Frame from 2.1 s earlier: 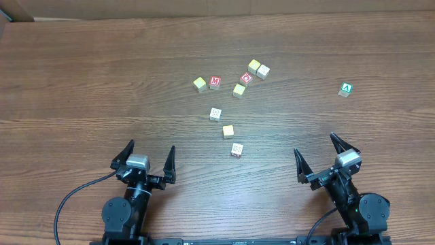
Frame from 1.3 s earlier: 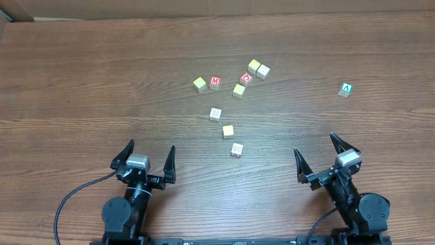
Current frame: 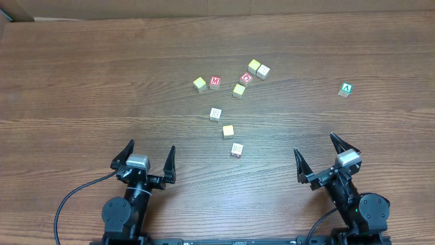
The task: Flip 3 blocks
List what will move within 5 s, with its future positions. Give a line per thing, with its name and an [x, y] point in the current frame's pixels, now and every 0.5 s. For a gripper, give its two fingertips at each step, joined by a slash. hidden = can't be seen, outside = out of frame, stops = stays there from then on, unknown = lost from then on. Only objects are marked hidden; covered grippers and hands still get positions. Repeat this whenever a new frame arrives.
robot's left gripper: [136, 142]/[171, 147] [136, 142]/[171, 147] [138, 142]/[173, 148] [152, 145]/[183, 150] [165, 140]/[195, 136] [178, 135]/[208, 133] [178, 135]/[208, 132] [179, 133]/[209, 130] [179, 132]/[208, 129] [192, 130]/[221, 131] [204, 109]/[223, 111]
robot's right gripper: [296, 149]/[330, 134] [296, 149]/[330, 134] [296, 149]/[330, 134] [296, 149]/[330, 134] [296, 149]/[330, 134] [296, 149]/[331, 132] [281, 168]/[304, 144] [279, 131]/[302, 122] [278, 119]/[305, 129] [283, 117]/[312, 126] [278, 142]/[310, 142]

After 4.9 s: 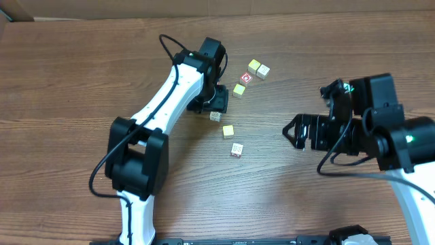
white patterned block: [215, 114] hidden [211, 118] [199, 104] hidden hidden hidden hidden [239, 186] stops
robot's left gripper: [203, 108]/[223, 109] [204, 119]/[220, 121] [213, 117]/[216, 117] [199, 105]/[202, 105] [188, 127]/[192, 127] [216, 189]/[220, 189] [234, 188]/[238, 188] [234, 189]/[246, 189] [230, 185]/[243, 185] [228, 156]/[251, 161] [227, 150]/[245, 156]
robot's right gripper: [284, 134]/[316, 136] [255, 156]/[288, 150] [256, 149]/[285, 145] [262, 137]/[294, 138] [287, 123]/[321, 133] [287, 127]/[321, 136] [287, 128]/[322, 138] [287, 129]/[322, 138] [287, 129]/[322, 139] [287, 130]/[322, 140] [289, 135]/[323, 143]

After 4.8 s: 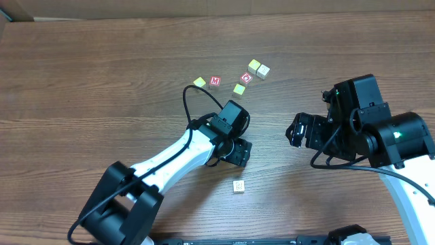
robot's left gripper: [225, 150]/[246, 157] [232, 149]/[244, 154] [234, 154]/[238, 155] [209, 151]/[214, 151] [216, 185]/[220, 186] [220, 192]/[224, 191] [224, 188]/[229, 187] [224, 189]/[228, 188] [223, 189]/[230, 188] [221, 189]/[232, 188] [220, 185]/[231, 183]

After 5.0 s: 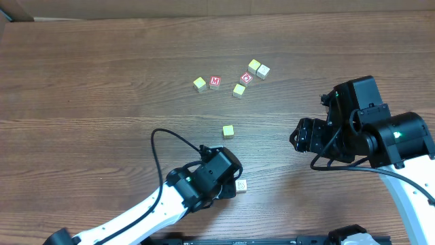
yellow-faced block: [228, 132] [228, 132] [228, 132] [228, 132] [228, 132] [228, 132] [228, 132] [228, 132] hidden hidden [210, 140]
robot's left gripper: [220, 185]/[231, 183] [206, 187]/[206, 187] [215, 186]/[215, 186] [219, 186]/[219, 186] [220, 186]/[220, 186] [221, 188]/[221, 188] [217, 187]/[219, 186] [211, 140]/[231, 139] [218, 135]/[237, 135] [228, 131]/[233, 132] [217, 139]/[220, 139]

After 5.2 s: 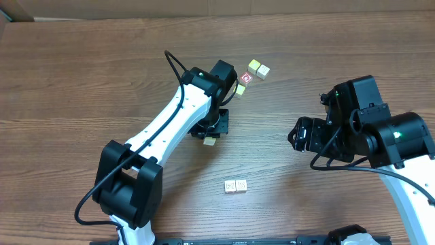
robot's left gripper: [209, 137]/[212, 137] [207, 172]/[211, 172] [205, 192]/[208, 192] [213, 192]/[216, 191] [211, 188]/[214, 188] [212, 186]/[215, 185] [213, 187]/[216, 186] [209, 187]/[220, 186] stops

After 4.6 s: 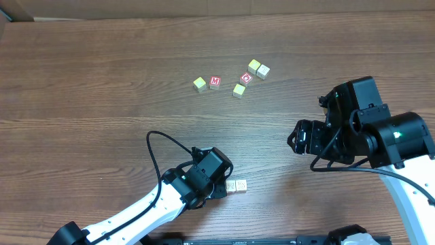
robot's left gripper: [211, 186]/[221, 185] [212, 185]/[222, 184] [214, 184]/[224, 183] [217, 184]/[226, 182] [200, 167]/[214, 165] [191, 173]/[203, 172] stops
robot's right gripper: [290, 142]/[319, 148] [289, 142]/[319, 148] [289, 142]/[319, 148] [289, 142]/[319, 148] [287, 141]/[320, 147] [297, 142]/[297, 142] [252, 161]/[252, 161] [243, 177]/[243, 177] [235, 178]/[235, 178] stops

